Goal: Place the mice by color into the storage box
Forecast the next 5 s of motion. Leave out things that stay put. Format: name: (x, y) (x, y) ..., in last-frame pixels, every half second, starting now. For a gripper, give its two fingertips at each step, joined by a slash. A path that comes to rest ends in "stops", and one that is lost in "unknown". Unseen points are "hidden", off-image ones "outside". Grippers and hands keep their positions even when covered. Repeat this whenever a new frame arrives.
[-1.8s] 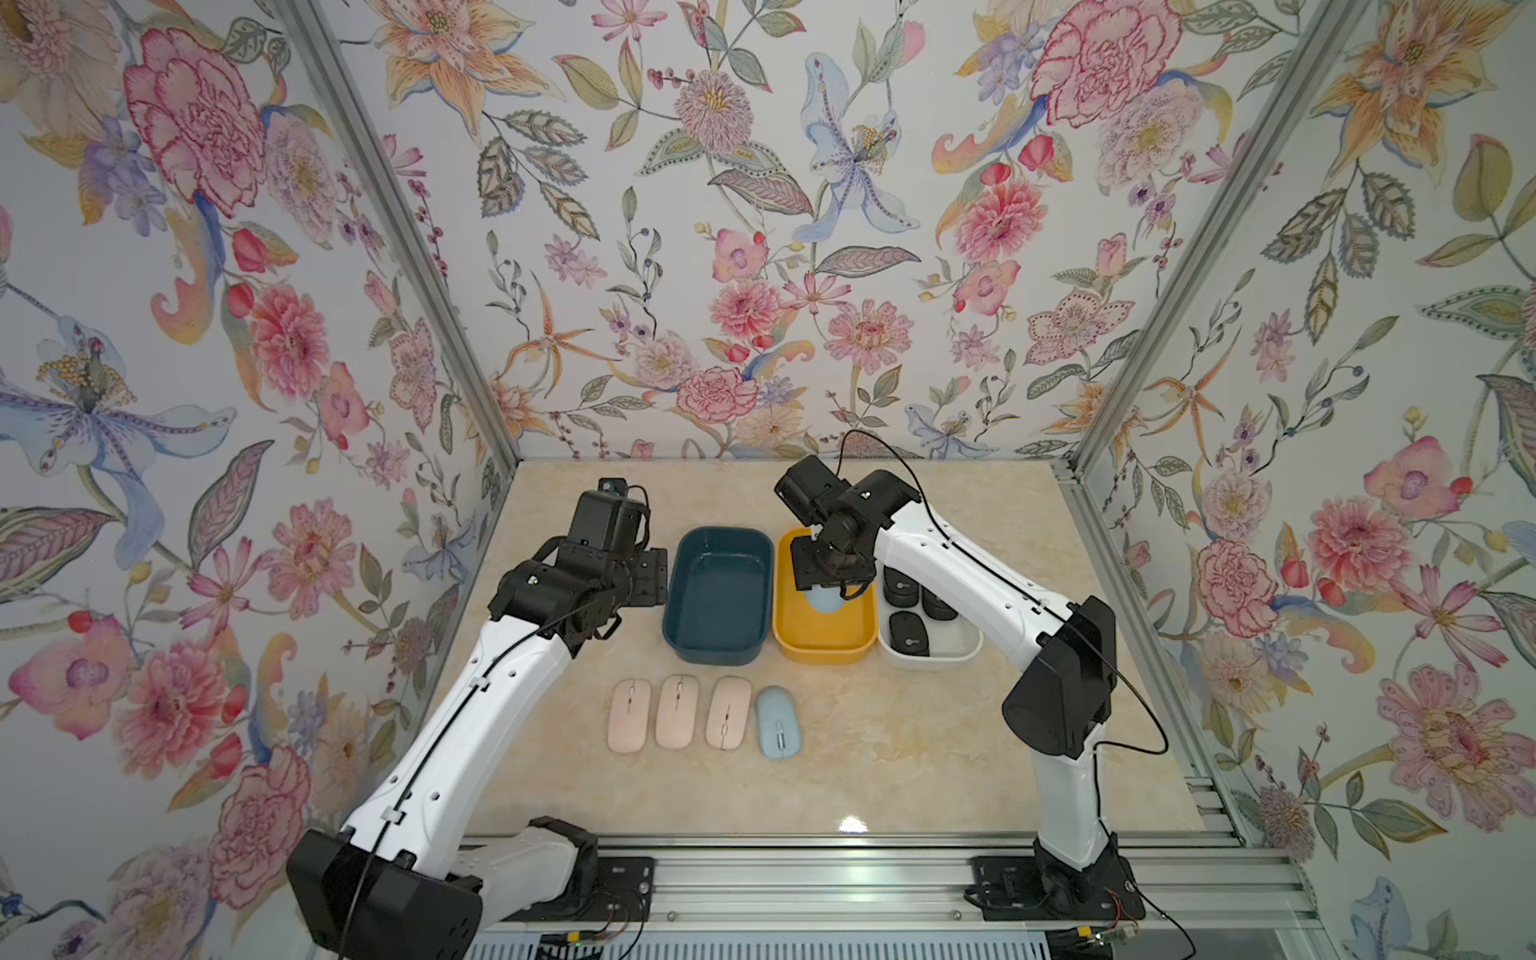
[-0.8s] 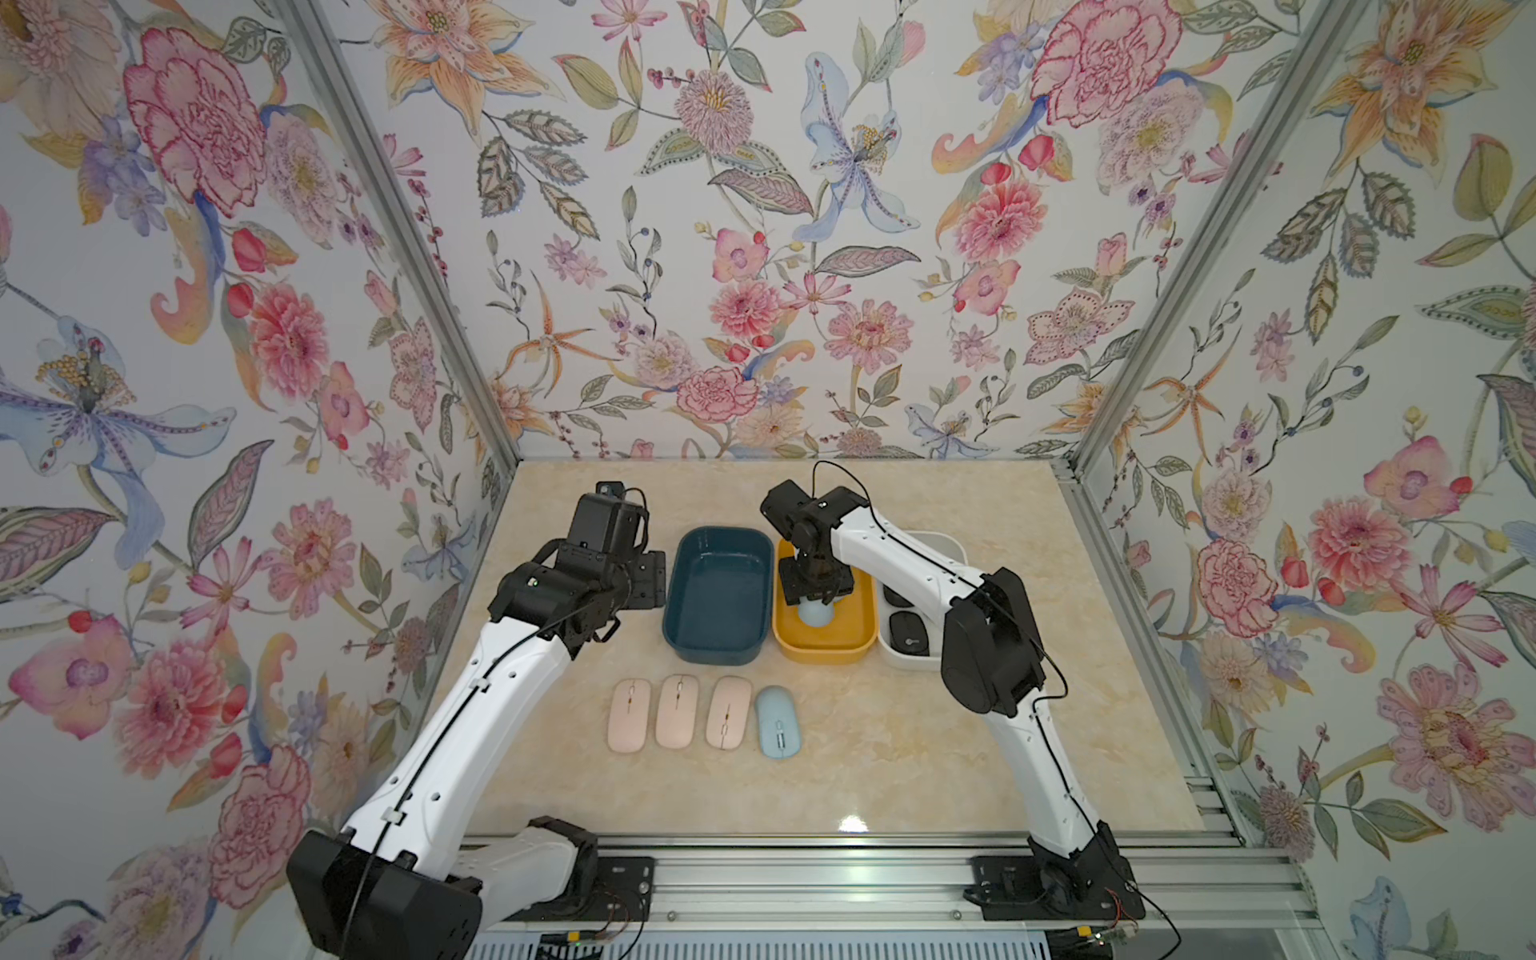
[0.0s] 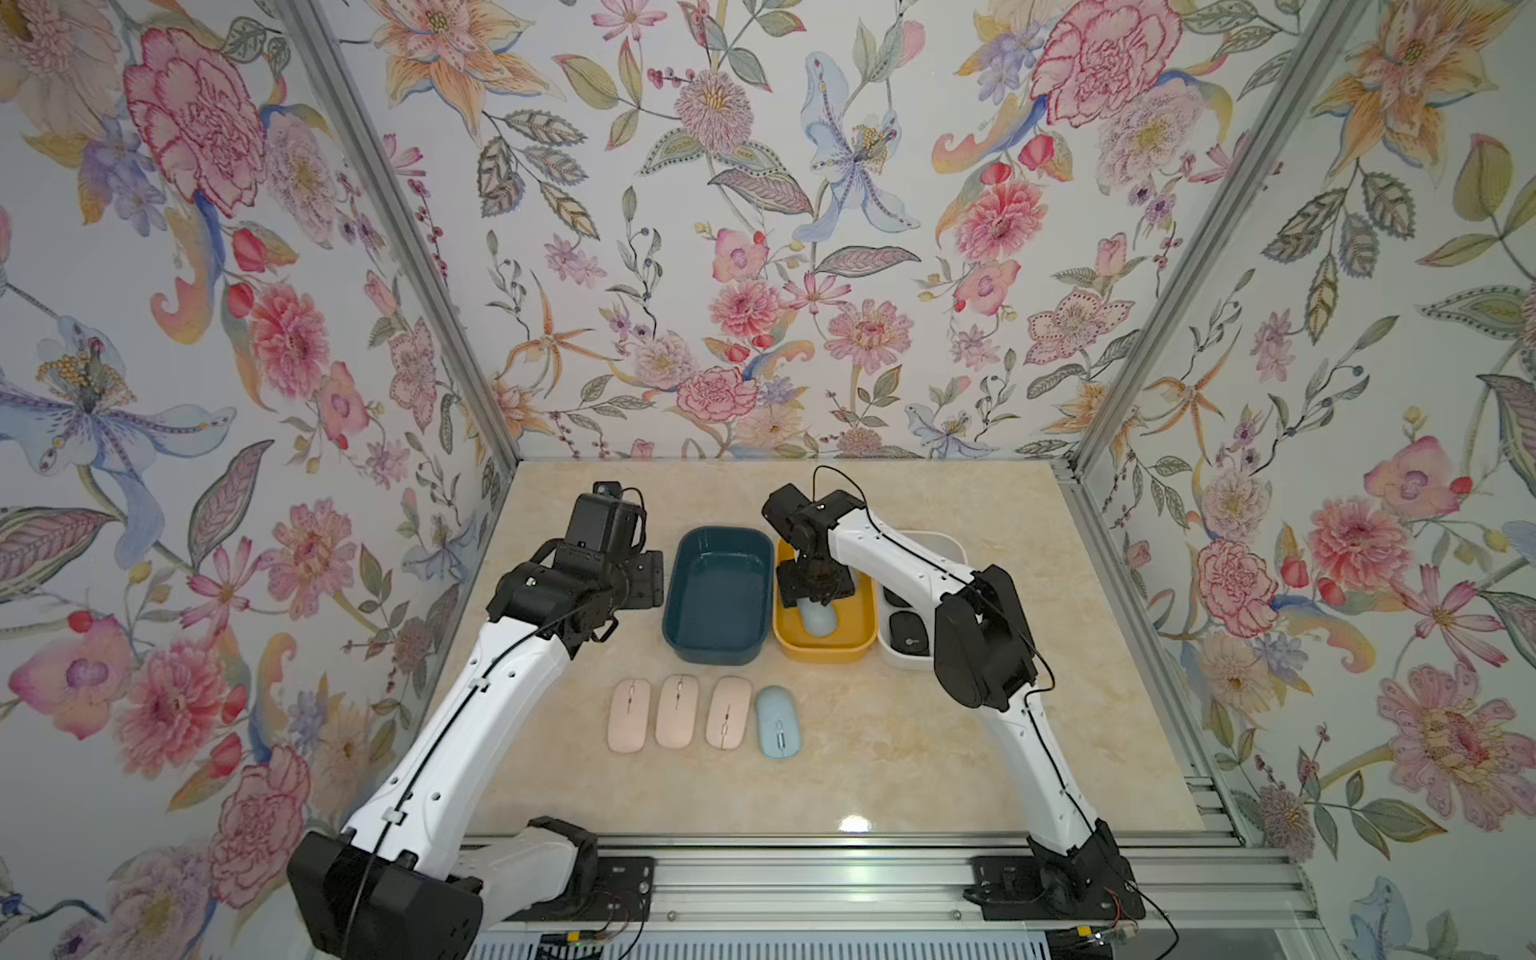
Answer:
light blue mouse: (778, 722) (778, 722) (778, 722) (778, 722) (778, 722) (778, 722) (778, 722) (781, 721) (795, 694) (819, 598) (823, 586)
robot's right gripper: (793, 602)/(831, 595) (795, 586)/(836, 579) (790, 691)/(837, 678) (765, 713)/(813, 701) (756, 724)/(806, 711) (755, 728)/(803, 714) (751, 725)/(797, 713) (757, 724)/(793, 714) (764, 699)/(802, 689) (794, 573)/(831, 569) (800, 579)/(835, 571)

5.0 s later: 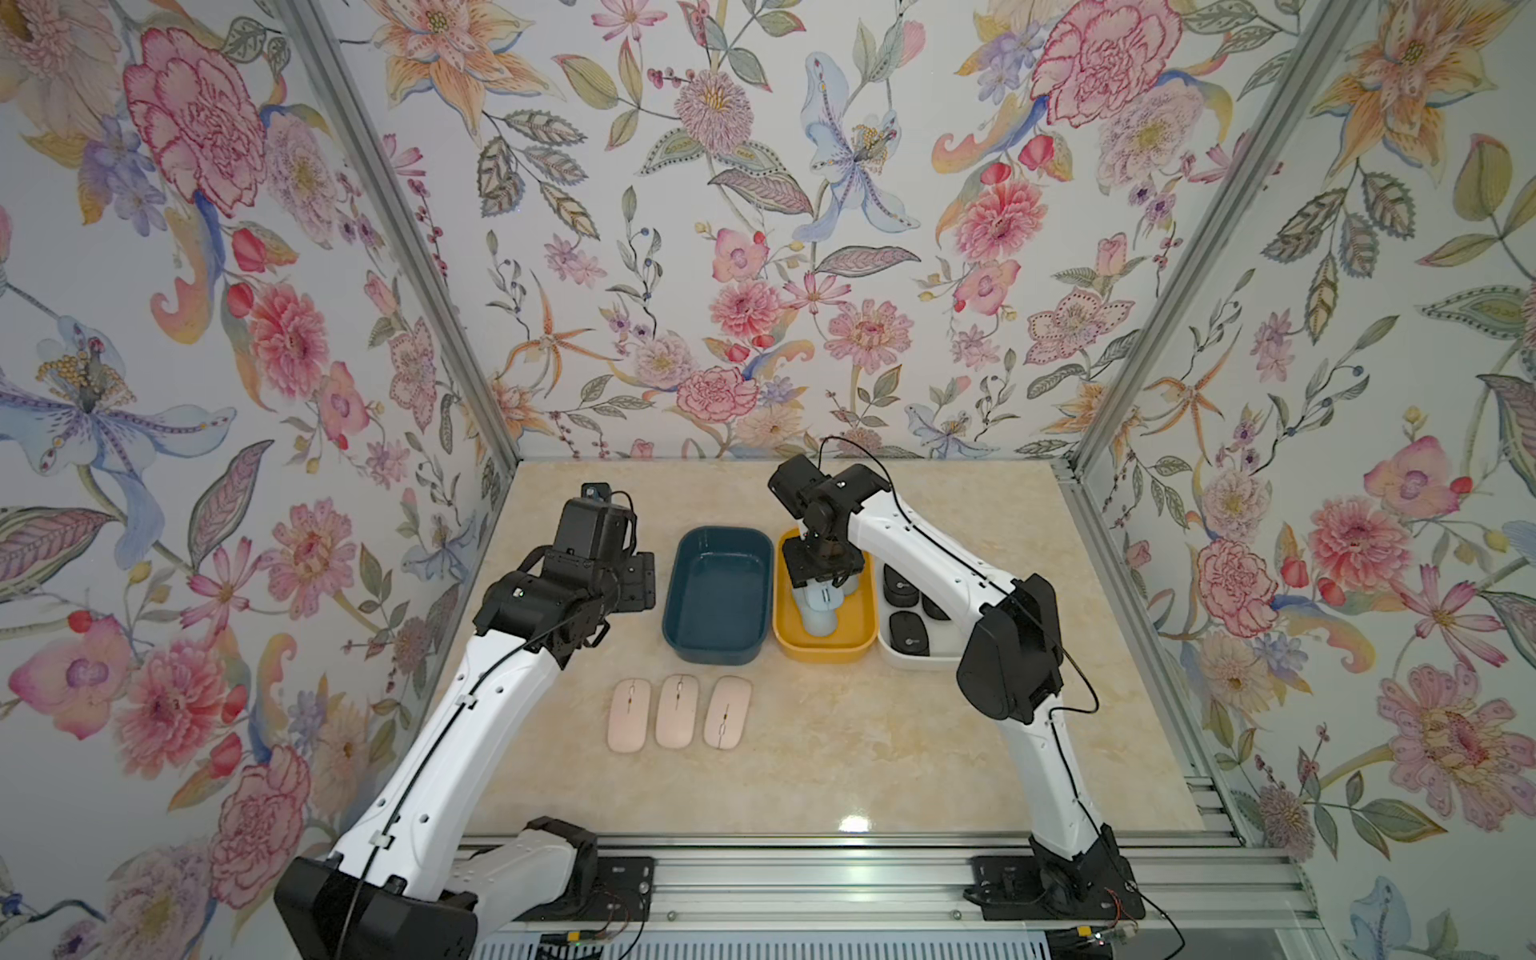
light blue mouse: (823, 586) (833, 583) (836, 599) (839, 614) (842, 626) stops
robot's left gripper: (592, 576)/(644, 572) (591, 576)/(643, 572) (589, 577)/(642, 573) (588, 586)/(641, 582) (595, 608)/(649, 608) (602, 657)/(653, 654) (595, 696)/(646, 685) (599, 728)/(647, 712) (604, 726)/(650, 711) stops
robot's right gripper: (800, 579)/(835, 571) (811, 581)/(846, 573) (822, 581)/(857, 574) (818, 580)/(859, 570) (818, 552)/(863, 544) (813, 542)/(861, 535) (805, 549)/(852, 541) (790, 558)/(838, 549) stops

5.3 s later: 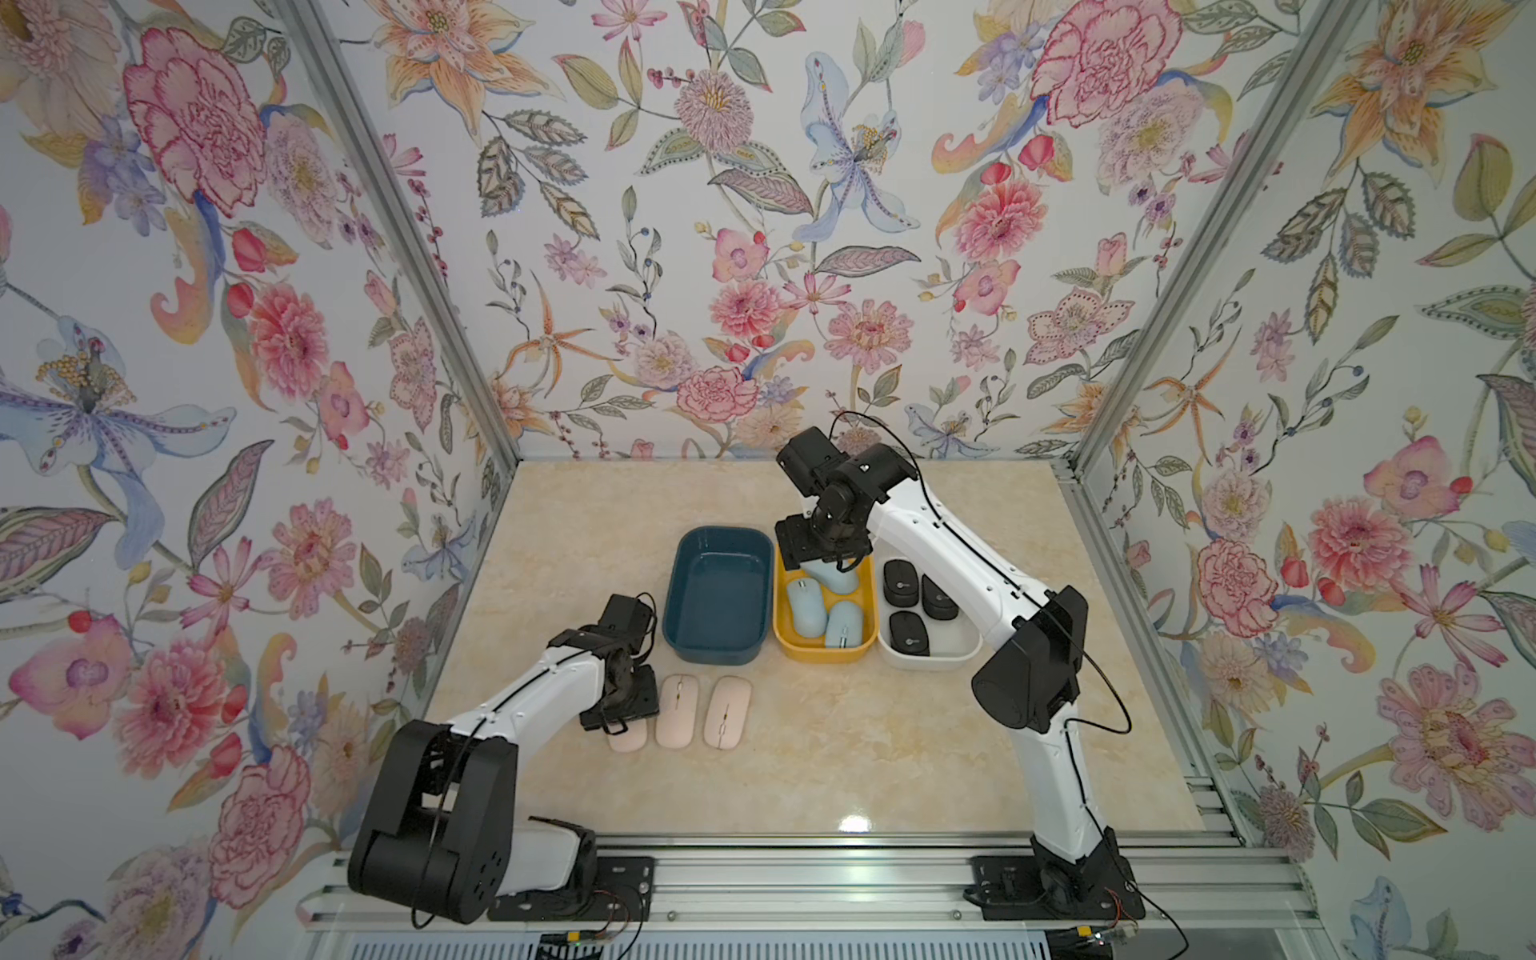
pink mouse: (629, 715) (629, 671) (641, 615) (666, 576) (699, 568) (714, 570) stops
robot's left gripper: (614, 717)/(648, 708) (614, 672)/(649, 662) (628, 607)/(663, 599) (654, 569)/(687, 562) (695, 558)/(726, 554) (706, 566)/(736, 563) (713, 570)/(743, 569) (711, 574)/(746, 573) (712, 565)/(751, 565) (690, 545)/(734, 547) (646, 661)/(692, 660)
robot's right gripper: (787, 560)/(835, 551) (797, 551)/(845, 544) (823, 533)/(871, 530) (833, 524)/(881, 522) (839, 521)/(888, 520) (843, 519)/(892, 518) (844, 527)/(893, 526) (844, 527)/(893, 526) (844, 527)/(893, 526) (846, 517)/(895, 516) (831, 521)/(879, 518)

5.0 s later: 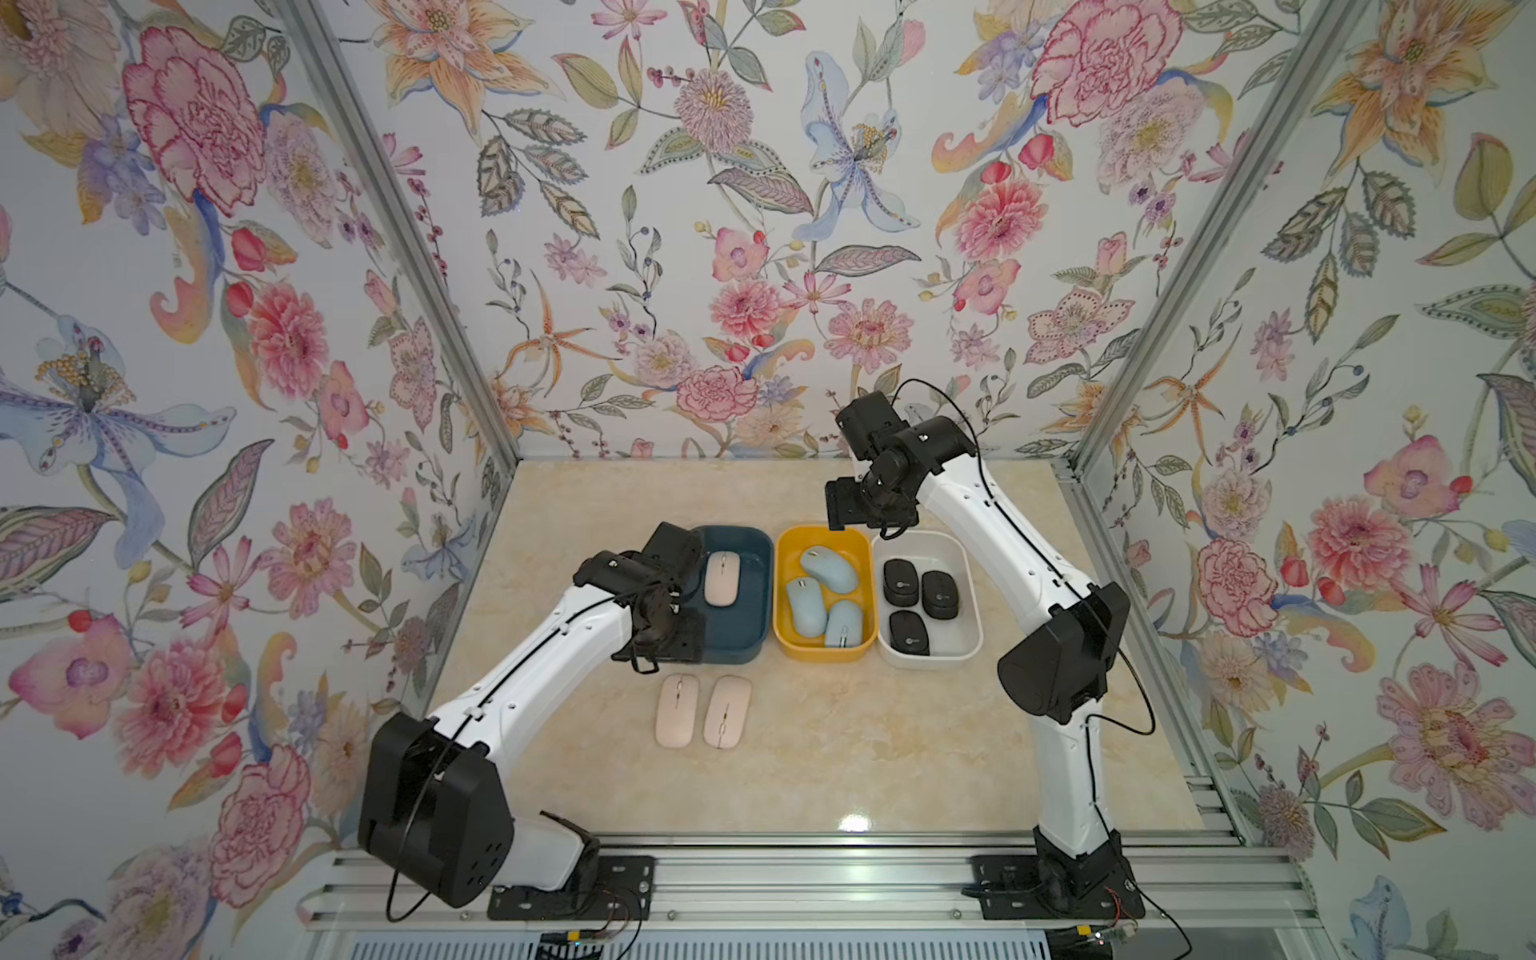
pink mouse: (677, 710) (677, 710) (677, 710) (677, 710) (677, 710) (677, 711) (675, 705) (690, 654) (708, 607) (722, 592) (734, 589)
robot's left gripper: (649, 653)/(695, 653) (631, 717)/(678, 712) (645, 714)/(691, 709) (654, 718)/(699, 715) (658, 720)/(701, 717) (667, 714)/(701, 712) (662, 719)/(696, 718) (678, 647)/(714, 645) (694, 602)/(727, 602) (715, 581)/(746, 582) (723, 579)/(753, 580)

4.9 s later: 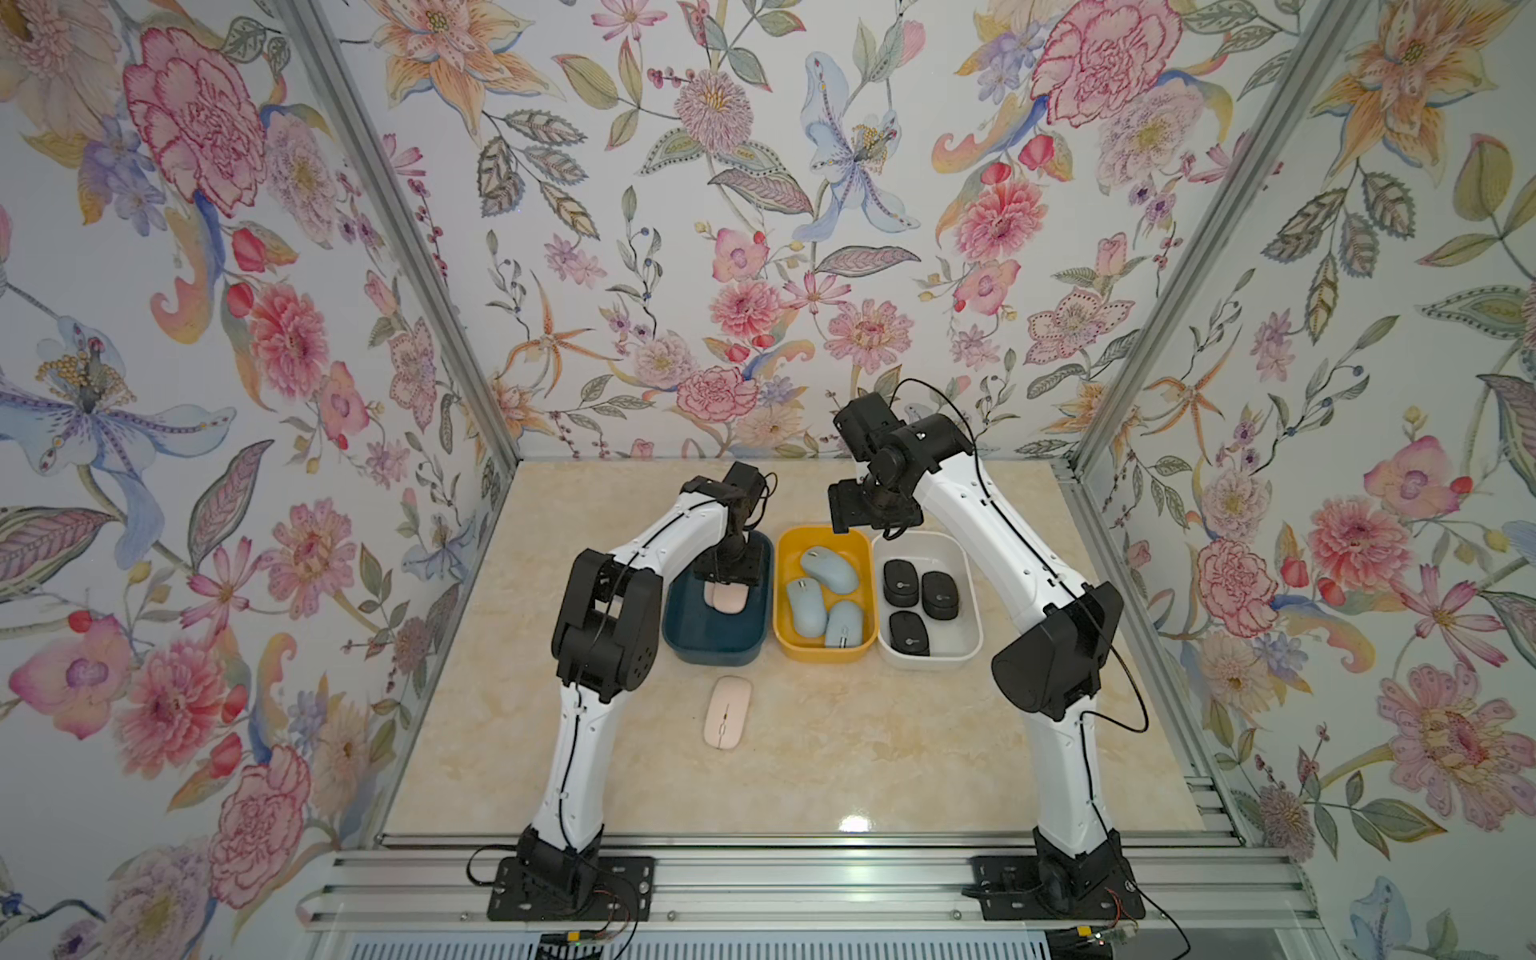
robot's left gripper: (722, 581)/(752, 583) (722, 577)/(757, 579) (716, 568)/(758, 571) (689, 570)/(740, 574) (666, 699)/(717, 702) (691, 724)/(743, 725) (703, 726)/(754, 728) (706, 724)/(757, 728) (715, 722)/(754, 726) (712, 728)/(747, 731) (712, 711)/(748, 715)

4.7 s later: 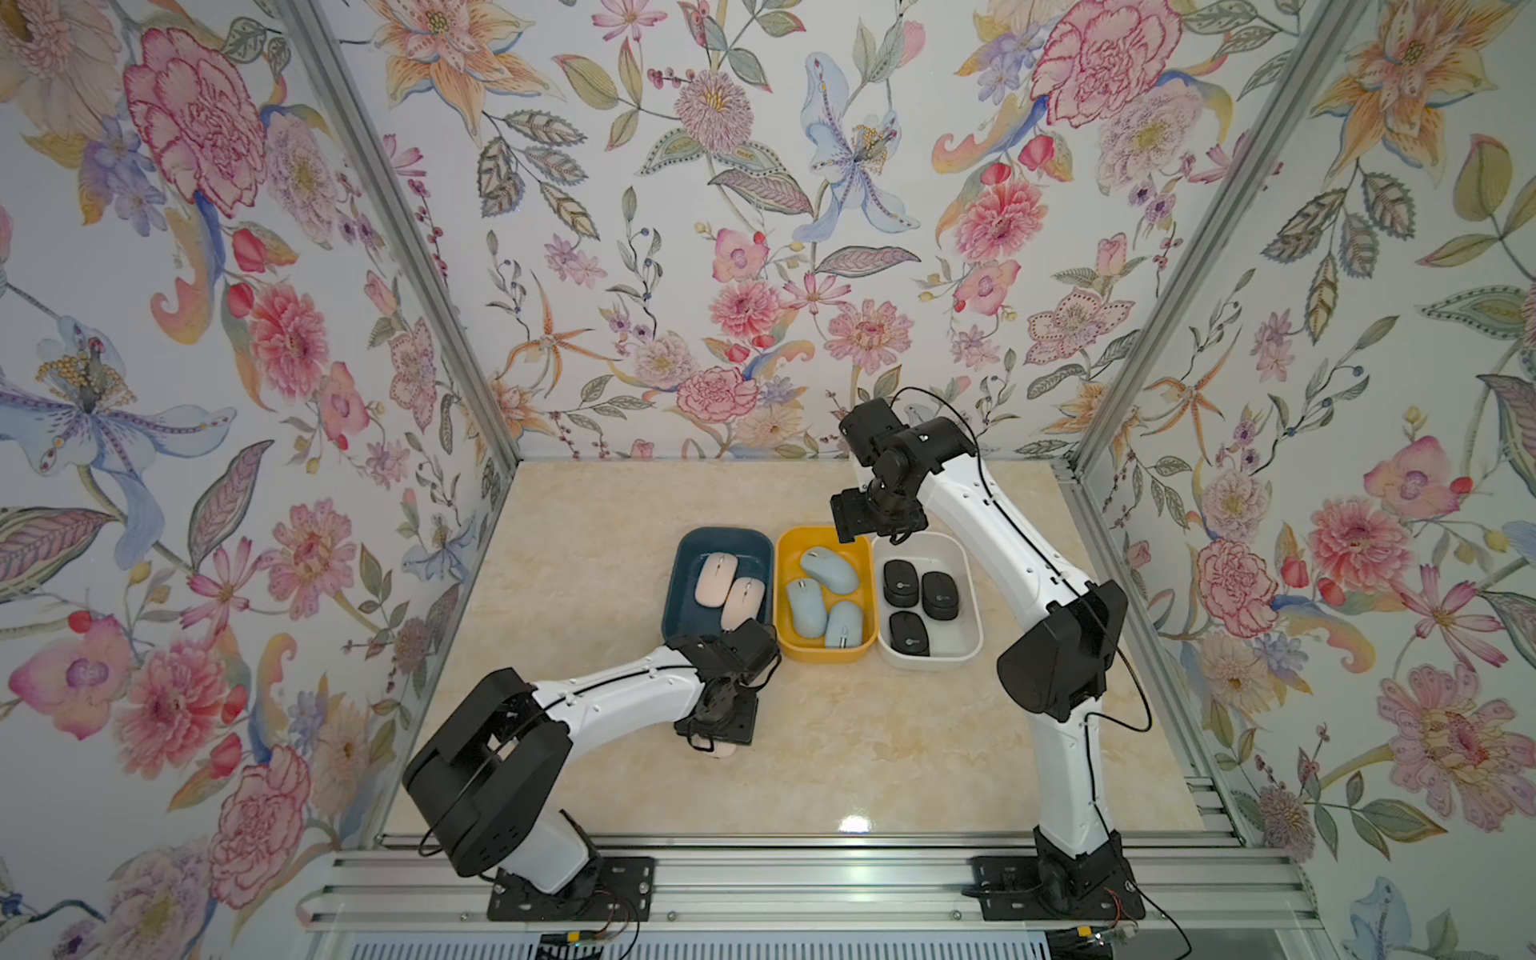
pink mouse: (725, 722) (725, 663) (725, 609) (720, 601) (712, 615) (702, 621) stops
robot's left gripper: (709, 730)/(743, 733) (721, 670)/(757, 672) (707, 609)/(742, 610) (707, 601)/(740, 603) (703, 605)/(737, 607) (702, 597)/(745, 600) (691, 557)/(743, 559) (641, 613)/(697, 614) (604, 621)/(662, 620) (585, 621)/(643, 623) (565, 609)/(620, 609)
robot's right gripper: (843, 534)/(892, 527) (843, 532)/(892, 525) (842, 525)/(891, 518) (856, 511)/(908, 505) (864, 522)/(916, 516) (869, 516)/(922, 511) (876, 493)/(929, 489) (893, 519)/(959, 508) (962, 541)/(1029, 538) (1007, 585)/(1072, 593) (997, 575)/(1059, 581)

